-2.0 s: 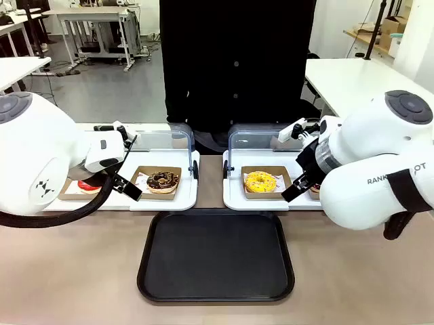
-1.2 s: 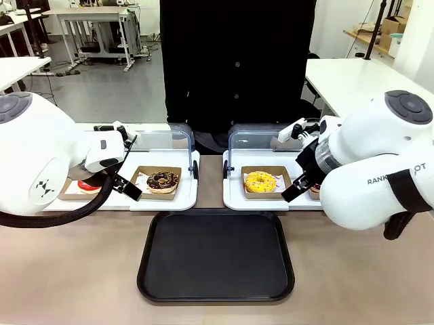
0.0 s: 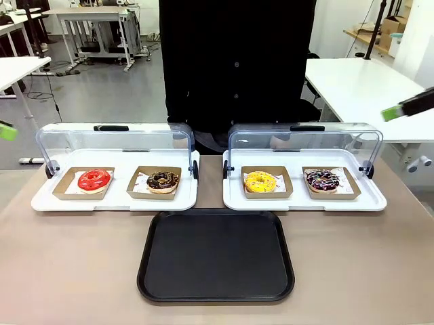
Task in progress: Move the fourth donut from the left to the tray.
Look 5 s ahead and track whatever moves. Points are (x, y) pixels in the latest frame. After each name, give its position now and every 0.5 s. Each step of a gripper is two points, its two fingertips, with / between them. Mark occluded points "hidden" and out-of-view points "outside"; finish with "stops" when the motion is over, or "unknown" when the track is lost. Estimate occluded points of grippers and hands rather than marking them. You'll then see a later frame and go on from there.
robot's left gripper: (25, 143)/(20, 135) outside outside stops
robot's right gripper: (394, 110)/(377, 117) outside outside outside stops

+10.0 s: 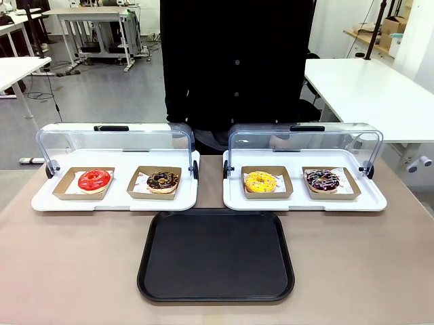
robot's right gripper: outside outside outside outside outside outside outside outside outside outside (389, 115)/(390, 138)

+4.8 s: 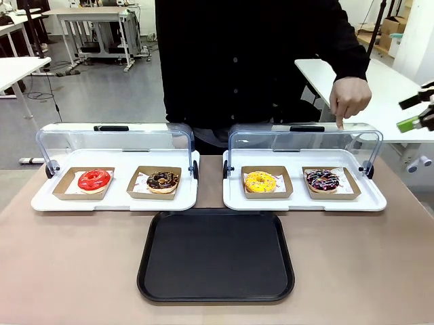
robot's right gripper: (403, 107)/(400, 124) (378, 134)/(385, 162) (372, 153)/(384, 180) (374, 151)/(386, 179) (358, 168)/(370, 194) (353, 175)/(363, 200) (346, 176)/(356, 201) (347, 187)/(351, 198) (346, 188)/(351, 201) (350, 197)/(350, 198) (350, 197)/(350, 197)

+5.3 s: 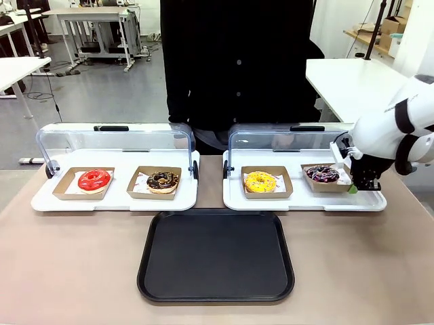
dark sprinkled donut with white drizzle in a cardboard box: (329, 177) (327, 165) (296, 178) (285, 182) (271, 189) (238, 210) (221, 230) (217, 239) stops
robot's right gripper: (352, 192)/(352, 192) (350, 182)/(350, 182) (321, 197)/(321, 197) (309, 201)/(310, 202) (300, 204)/(300, 205) (259, 233)/(259, 233) (246, 253)/(246, 254) (242, 262)/(242, 263) (241, 266)/(241, 268) (241, 257)/(242, 272) (242, 230)/(242, 263)

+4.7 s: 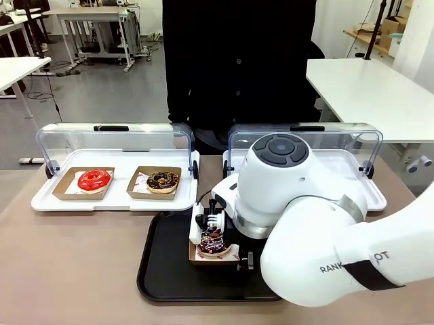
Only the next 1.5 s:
robot's right gripper: (241, 241)/(242, 275) (245, 222)/(245, 260) stops

